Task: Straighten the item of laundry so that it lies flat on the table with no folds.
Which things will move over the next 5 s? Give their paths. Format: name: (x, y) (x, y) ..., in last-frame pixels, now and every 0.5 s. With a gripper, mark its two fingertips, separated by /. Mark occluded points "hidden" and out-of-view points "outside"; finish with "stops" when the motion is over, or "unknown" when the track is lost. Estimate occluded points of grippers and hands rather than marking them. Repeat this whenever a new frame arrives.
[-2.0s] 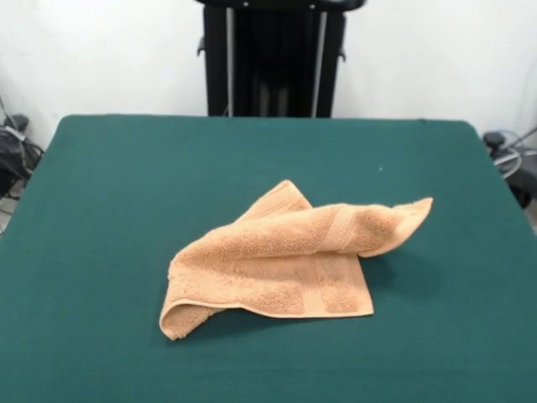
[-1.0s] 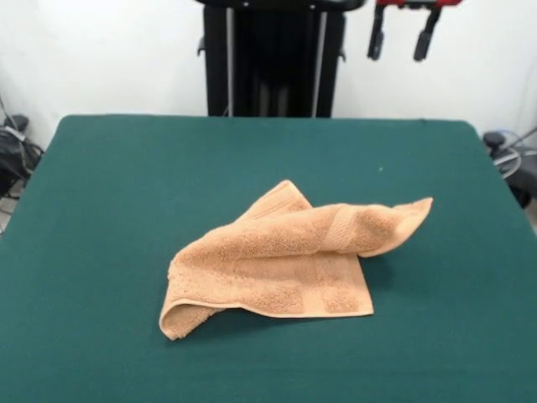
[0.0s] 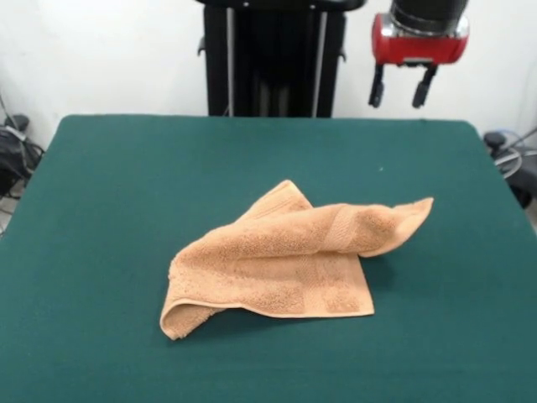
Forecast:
gripper: (413, 108)/(382, 109) (429, 140)/(397, 142) (431, 168)/(396, 169) (443, 166)/(409, 166) (456, 153)/(423, 152) (462, 135)/(430, 131) (433, 145)/(401, 140) (442, 151)/(412, 146) (483, 129)/(455, 124) (474, 132)/(445, 126) (431, 148)/(402, 141)

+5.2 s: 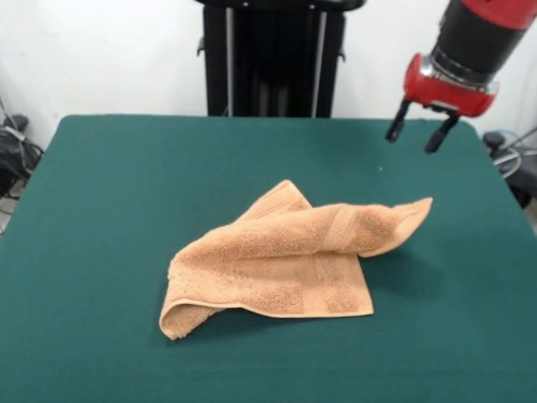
gripper: (424, 150)/(396, 143) (430, 160)/(403, 154) (429, 171)/(403, 166) (435, 196)/(409, 191) (453, 218)/(425, 214) (456, 220)/(427, 216) (456, 220)/(427, 215) (460, 206)/(430, 201) (464, 210)/(433, 205) (459, 218)/(428, 213) (457, 218)/(426, 213)

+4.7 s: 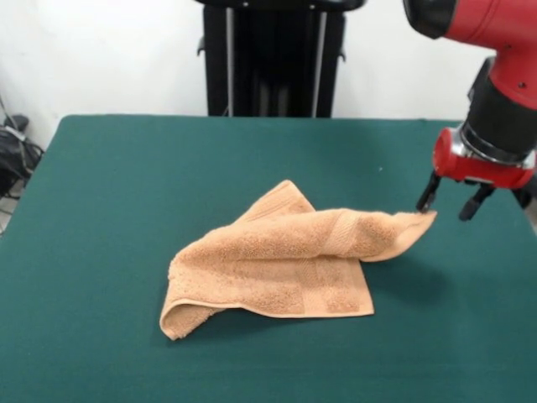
gripper: (458, 218)/(428, 214) (454, 217)/(424, 211) (442, 224)/(412, 218) (434, 239)/(405, 233) (434, 239)/(407, 233) (444, 231)/(416, 224) (456, 222)/(426, 215) (456, 217)/(425, 209) (453, 217)/(422, 209) (444, 220)/(414, 212) (440, 220)/(410, 211)

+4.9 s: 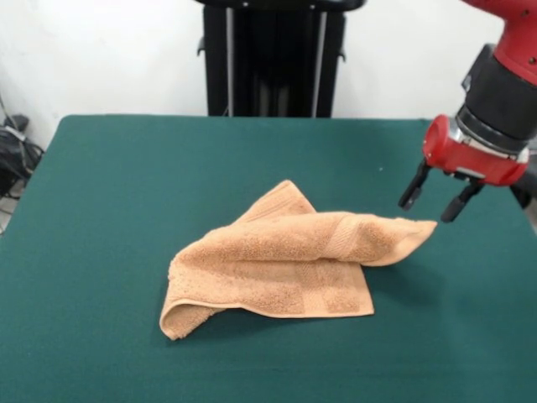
gripper: (440, 220)/(410, 211) (450, 223)/(419, 215) (457, 226)/(426, 219) (451, 223)/(421, 216) (450, 224)/(420, 217) (447, 240)/(415, 232) (443, 250)/(410, 242) (445, 249)/(413, 242) (445, 250)/(413, 243) (441, 247)/(409, 240) (439, 236)/(410, 230)

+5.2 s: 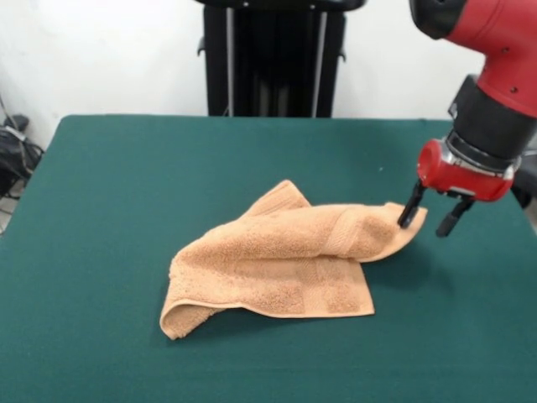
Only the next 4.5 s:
gripper: (434, 236)/(407, 230) (431, 240)/(403, 234) (429, 229)/(403, 221) (425, 215)/(400, 206) (405, 224)/(378, 216) (404, 239)/(376, 232) (417, 241)/(390, 236) (416, 240)/(389, 235) (421, 237)/(393, 232) (435, 233)/(406, 228)

